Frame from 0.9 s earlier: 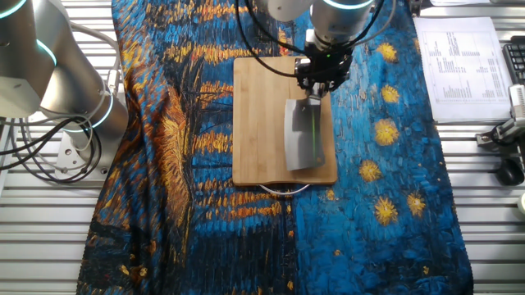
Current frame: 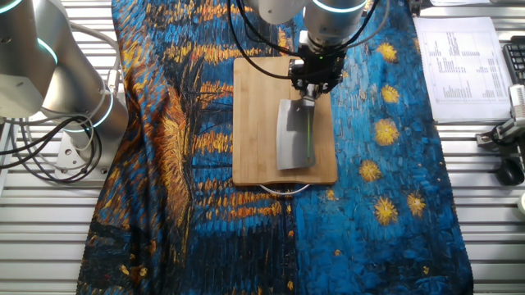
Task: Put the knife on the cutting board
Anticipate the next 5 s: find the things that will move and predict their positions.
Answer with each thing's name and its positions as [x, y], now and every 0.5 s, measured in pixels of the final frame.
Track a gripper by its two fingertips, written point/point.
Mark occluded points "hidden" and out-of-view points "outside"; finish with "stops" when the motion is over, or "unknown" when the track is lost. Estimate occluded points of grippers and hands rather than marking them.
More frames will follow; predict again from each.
gripper: [305, 94]/[314, 95] [305, 94]/[314, 95] [305, 94]/[314, 95] [303, 94]/[316, 95] [308, 91]/[324, 94] [333, 91]/[350, 94] [352, 104]/[361, 106] [357, 104]/[357, 104] [356, 105]/[356, 105] [358, 122]/[358, 122] [360, 141]/[360, 141]

